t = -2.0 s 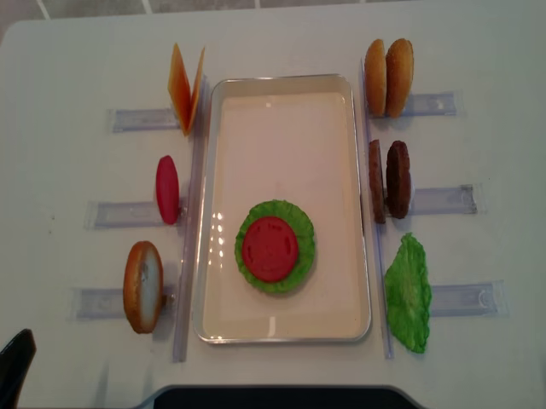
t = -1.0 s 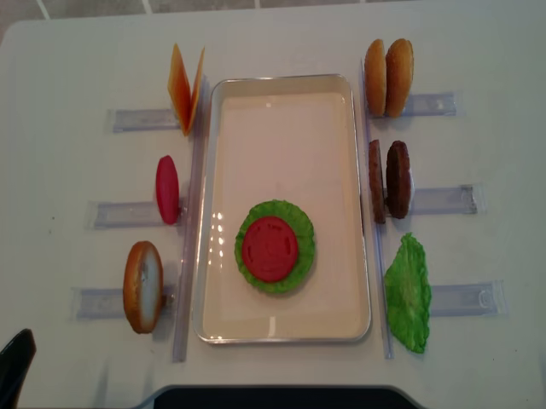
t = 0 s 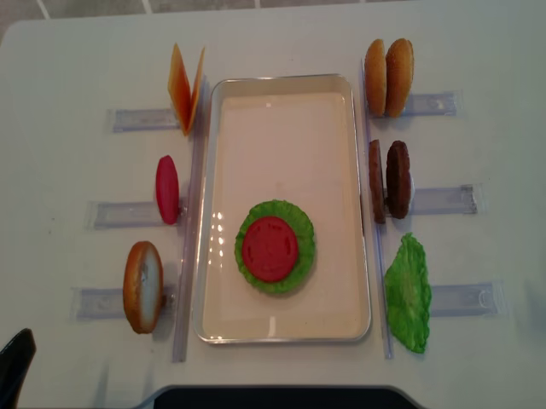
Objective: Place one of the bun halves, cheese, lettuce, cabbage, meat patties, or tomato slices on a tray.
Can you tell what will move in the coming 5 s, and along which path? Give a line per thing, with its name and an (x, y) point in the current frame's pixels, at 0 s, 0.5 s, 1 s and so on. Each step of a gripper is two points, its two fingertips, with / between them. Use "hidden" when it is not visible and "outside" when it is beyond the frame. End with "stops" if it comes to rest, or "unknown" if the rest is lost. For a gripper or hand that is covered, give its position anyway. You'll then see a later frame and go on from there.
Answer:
right gripper: outside outside (537, 175)/(544, 162) (530, 168)/(544, 155) (457, 173)/(519, 159) (406, 168)/(467, 151) (355, 163)/(415, 143) (350, 160)/(410, 142) (346, 157)/(404, 140) (342, 165)/(400, 147) (337, 177)/(394, 159)

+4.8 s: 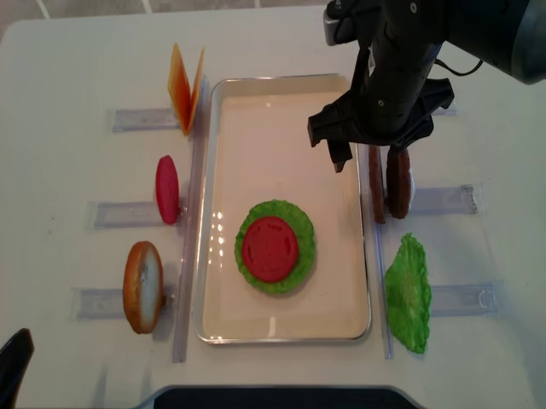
brown meat patty: (376, 181) (376, 181) (376, 181) (376, 181) (376, 181) (376, 182) (376, 181) (377, 179) (377, 176) (365, 120) (384, 92)
right gripper: (339, 171)/(396, 153) (336, 184)/(392, 165) (334, 193)/(389, 174) (337, 190)/(390, 170) (344, 189)/(390, 171) (354, 186)/(383, 174) (364, 182)/(379, 176) (368, 179)/(379, 174) (368, 176)/(379, 171) (355, 118)/(368, 112) (375, 86)/(388, 81)

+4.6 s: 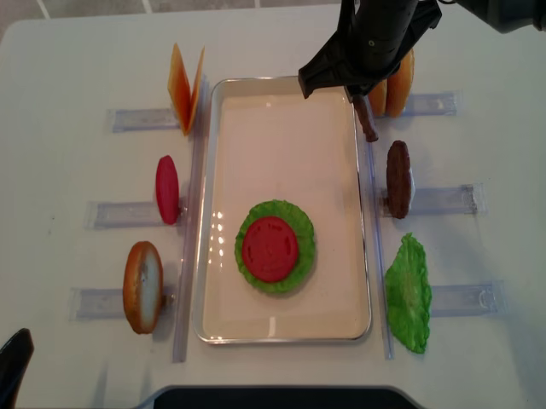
brown meat patty: (362, 105) (389, 88) (417, 72) (448, 54) (489, 42) (522, 99) (519, 154) (472, 173) (396, 187) (357, 180) (332, 163)
right gripper: (352, 102)/(365, 96) (380, 82)/(393, 77) (409, 61)/(421, 58) (441, 40)/(452, 38) (483, 29)/(495, 27) (514, 89)/(526, 90) (511, 145)/(522, 144) (472, 165)/(479, 161) (408, 177)/(411, 173) (377, 169)/(380, 165) (353, 151)/(355, 146)

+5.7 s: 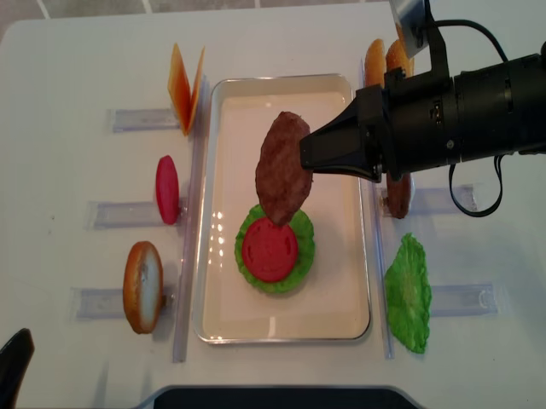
brown meat patty: (284, 169) (281, 179) (276, 194) (269, 209) (263, 223) (258, 232) (255, 234) (262, 225) (263, 235) (262, 242) (258, 241)
right gripper: (300, 158)/(301, 153) (296, 171)/(296, 167) (289, 189)/(289, 184) (282, 204)/(281, 200) (275, 220)/(274, 215) (270, 229)/(268, 225) (267, 230)/(265, 225) (274, 221)/(272, 217) (275, 228)/(273, 224) (275, 235)/(273, 231) (271, 233)/(269, 229)

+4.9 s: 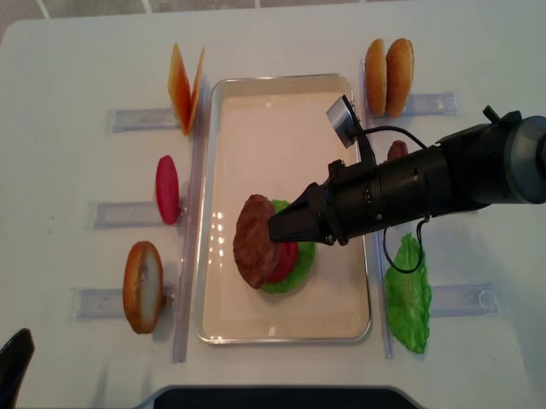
right gripper: (271, 233)/(270, 229) (271, 231)/(269, 227) (271, 231)/(269, 227) (272, 232)/(270, 227) (272, 233)/(270, 228) (279, 237)/(266, 231) (291, 237)/(267, 232) (308, 231)/(278, 224) (341, 214)/(311, 203) (398, 151)/(375, 137) (437, 81)/(440, 74)

